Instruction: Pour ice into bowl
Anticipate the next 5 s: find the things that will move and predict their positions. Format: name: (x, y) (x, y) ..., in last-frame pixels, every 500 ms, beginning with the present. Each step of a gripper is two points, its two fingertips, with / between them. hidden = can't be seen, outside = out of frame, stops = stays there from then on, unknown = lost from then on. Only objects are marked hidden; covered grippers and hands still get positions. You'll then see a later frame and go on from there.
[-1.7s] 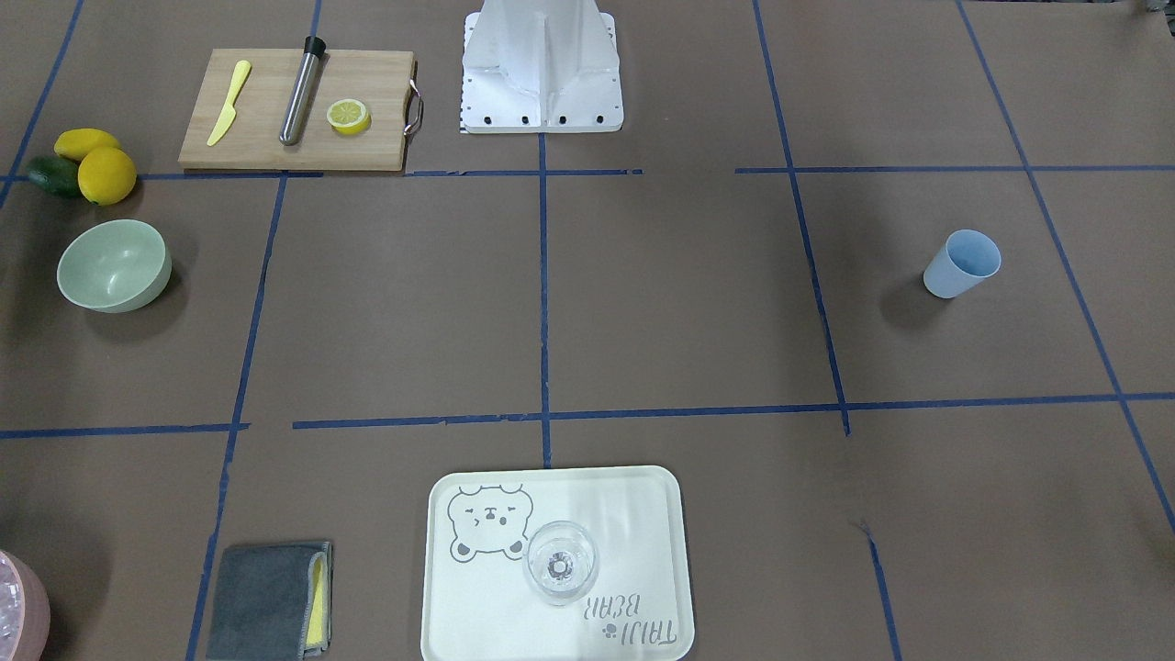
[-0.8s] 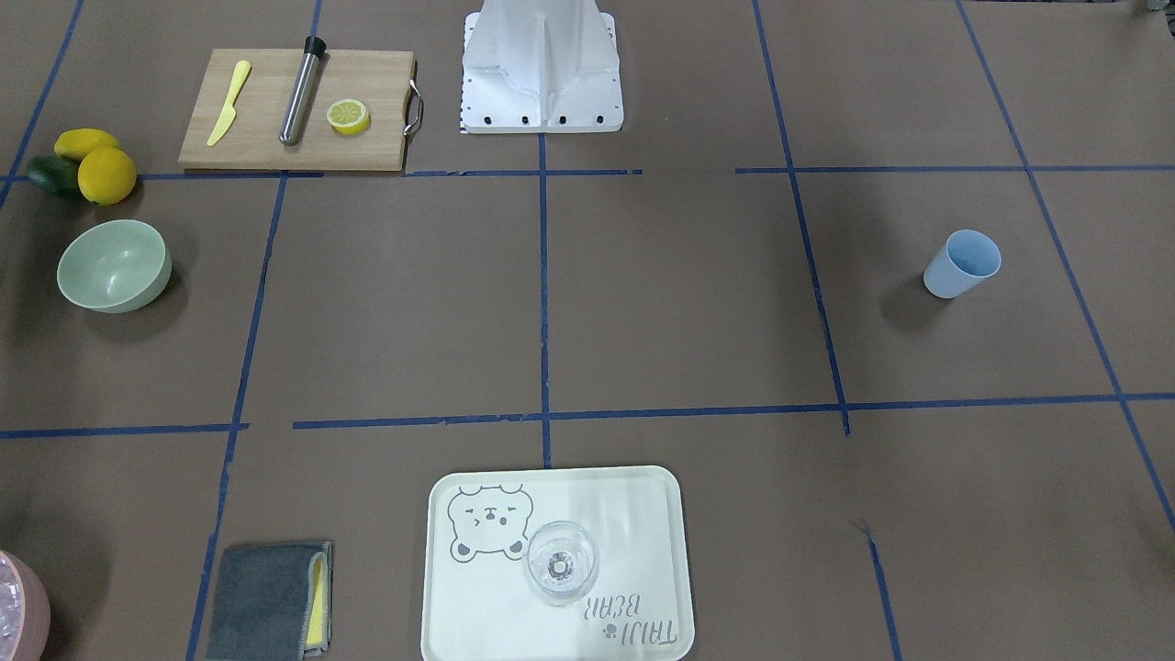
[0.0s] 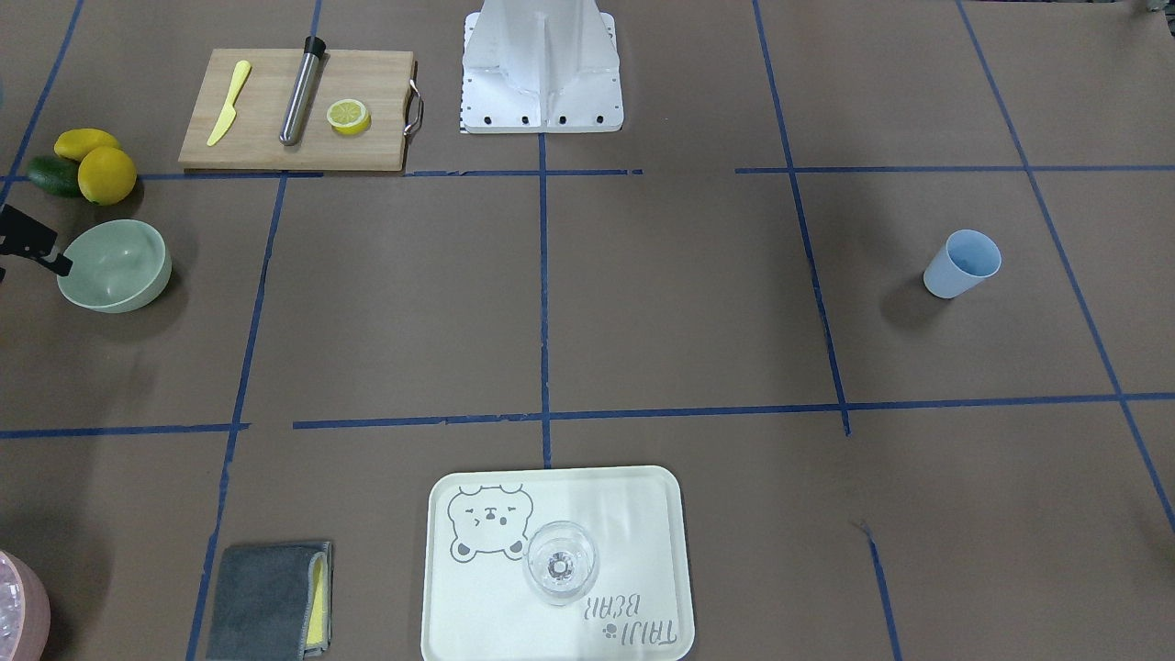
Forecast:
pale green bowl: (114, 266) (114, 266) (114, 266) (125, 260) (216, 261) (357, 267) (498, 272) (579, 278) (600, 282) (621, 287) (628, 288)
robot's left gripper: outside outside outside outside outside outside/(1153, 254) (1164, 303)/(1089, 256) (1100, 283)/(1030, 245) (1071, 254)/(1010, 230) (1031, 254)/(976, 243) (1021, 243)/(963, 236)
robot's right gripper: (62, 274)/outside (92, 263)/(30, 268) (102, 267)/(51, 271) (84, 269)/(80, 269) (128, 269)/(125, 270) (329, 294)/(327, 294) (521, 272)/(518, 272) (581, 275)/(578, 275) (593, 279)/(581, 277) (585, 300)/(532, 288) (557, 311)/(496, 296)

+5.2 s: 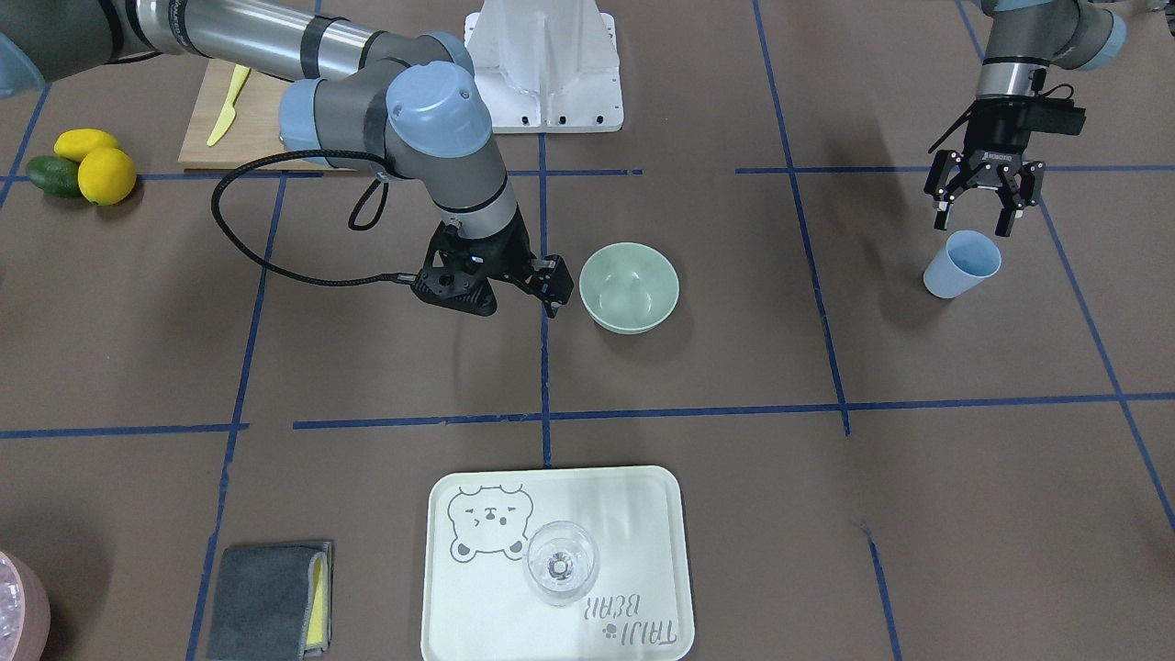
light blue cup: (962, 263) (962, 263) (962, 263) (964, 264) (966, 265) (956, 266) (895, 266) (834, 266) (777, 266) (727, 264) (696, 262)
robot's left gripper: (1002, 238)/(944, 232) (992, 242)/(935, 241) (982, 264)/(926, 265) (976, 275)/(920, 276) (986, 282)/(930, 286) (988, 288)/(936, 293) (971, 303)/(927, 305) (868, 306)/(818, 302) (778, 291)/(732, 290) (720, 284)/(694, 286) (706, 286)/(705, 293)
robot's right gripper: (552, 312)/(490, 298) (543, 314)/(480, 302) (510, 308)/(445, 298) (454, 288)/(388, 284) (449, 288)/(383, 284) (447, 289)/(381, 286) (441, 289)/(374, 285) (388, 283)/(322, 277) (333, 293)/(267, 284) (291, 295)/(224, 286) (284, 298)/(217, 289)

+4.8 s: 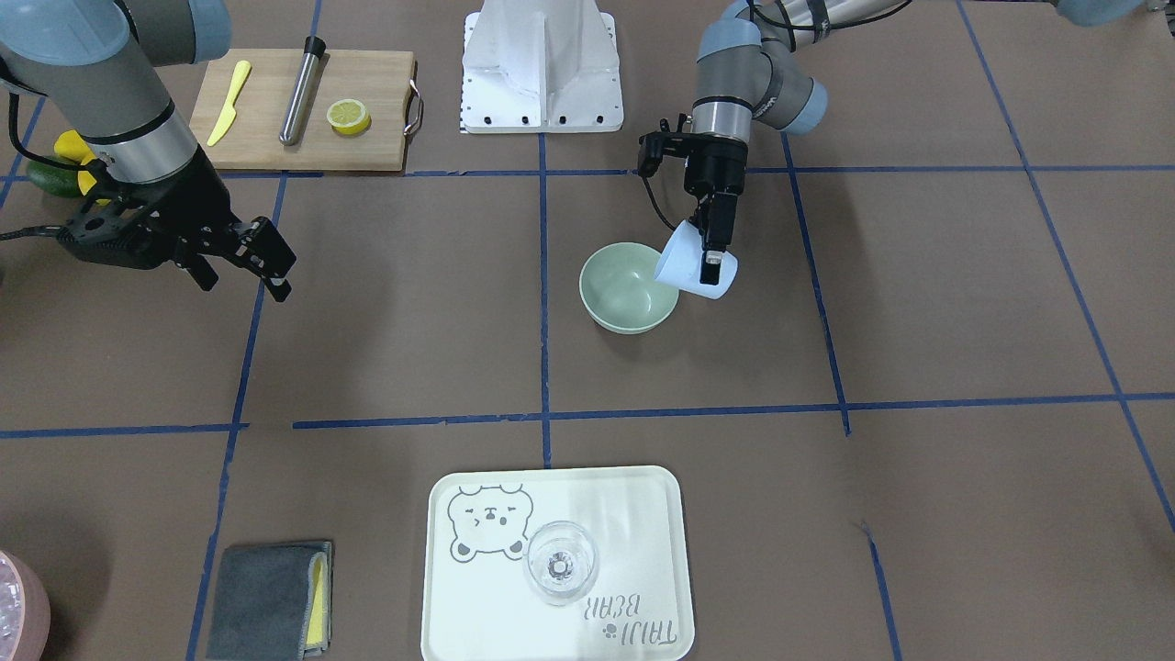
light blue cup: (696, 263) (697, 260) (699, 258) (705, 255) (718, 252) (734, 252) (779, 257) (865, 260) (947, 262) (983, 265) (973, 268)
robot's left gripper: (710, 287)/(698, 292) (697, 284)/(708, 293) (699, 277)/(719, 288) (701, 271)/(721, 284) (732, 266)/(732, 282) (751, 280)/(724, 287) (802, 288)/(758, 288) (906, 289)/(859, 291) (980, 284)/(937, 291) (1005, 286)/(965, 294) (989, 293)/(949, 301)
robot's right gripper: (284, 297)/(217, 288) (283, 300)/(216, 290) (265, 313)/(198, 300) (258, 315)/(191, 301) (252, 316)/(185, 302) (248, 316)/(181, 303) (249, 313)/(182, 301) (246, 310)/(177, 299) (176, 320)/(101, 309) (157, 322)/(81, 311) (156, 322)/(80, 310)

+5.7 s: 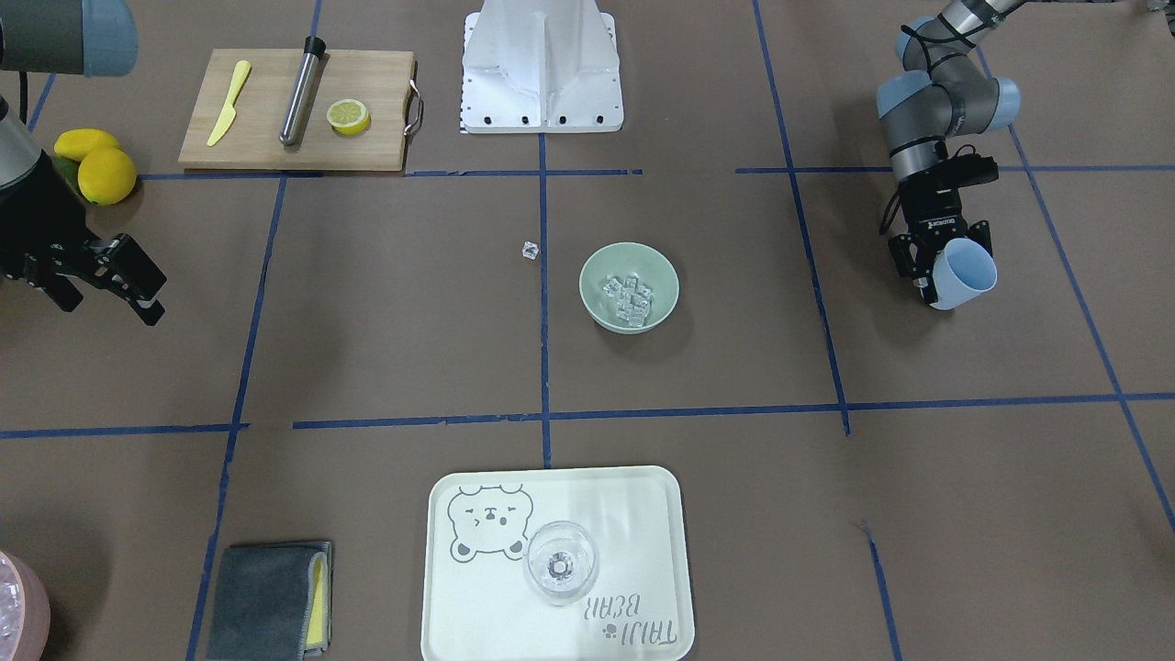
pale green bowl: (628, 288) (628, 288) (628, 288) (628, 288) (628, 288) (628, 288) (628, 288) (628, 288) (628, 288) (628, 288) (572, 287)
pile of ice cubes: (628, 299) (628, 299) (628, 299) (628, 299) (628, 299) (628, 299) (628, 299) (628, 299) (628, 299) (628, 299) (575, 298)
robot's left gripper: (975, 296)/(935, 304) (972, 293)/(926, 301) (975, 270)/(916, 277) (974, 240)/(912, 239) (1018, 229)/(951, 216) (1099, 236)/(1026, 217) (1171, 282)/(1090, 263) outside/(1104, 281) stops
robot's right gripper: (157, 320)/(80, 308) (156, 316)/(79, 303) (160, 310)/(83, 297) (168, 295)/(90, 283) (173, 286)/(96, 275) (286, 273)/(213, 264) (449, 275)/(382, 261) (576, 291)/(513, 278) (605, 283)/(545, 271) (604, 281)/(549, 269) (584, 284)/(576, 283)

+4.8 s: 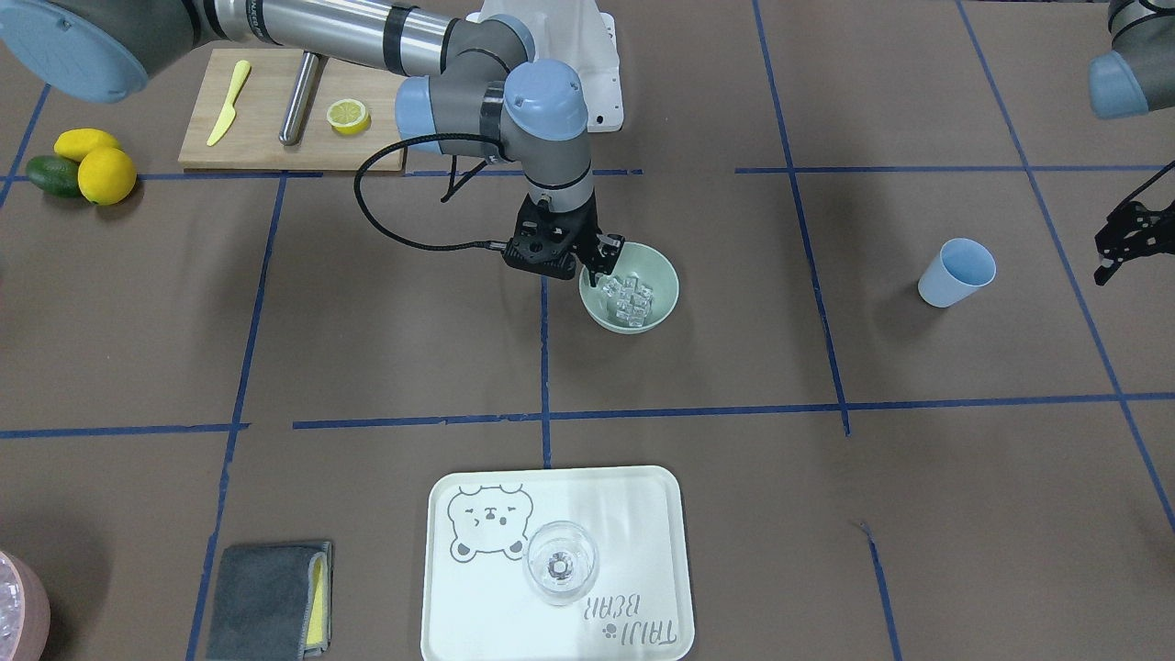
pale green bowl: (628, 288) (480, 284) (332, 279) (207, 277) (197, 288) (187, 298) (179, 304) (176, 303) stops
pile of ice cubes: (628, 299) (488, 295) (347, 290) (230, 288) (220, 298) (210, 308) (202, 314) (198, 313) (193, 311) stops
robot's right gripper: (590, 284)/(565, 278) (547, 275)/(544, 275) (364, 266)/(361, 265) (152, 274)/(149, 273) (114, 293)/(111, 292) (141, 305)/(138, 305) (144, 305)/(141, 305) (140, 303)/(137, 303) (135, 300)/(132, 300) (127, 293)/(93, 288) (36, 282)/outside

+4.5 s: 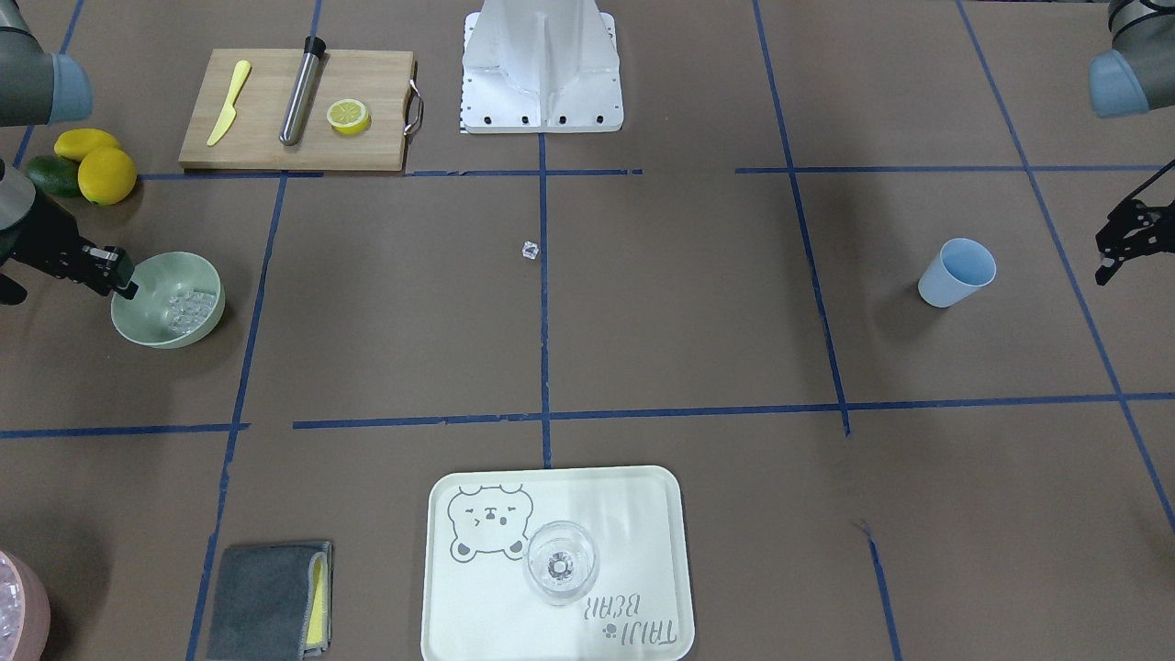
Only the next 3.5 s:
robot's left gripper: outside/(1103, 283) outside/(1104, 284) outside/(1115, 263) outside outside outside outside outside
robot's right gripper: (124, 292)/(88, 288) (29, 282)/outside outside outside outside stops

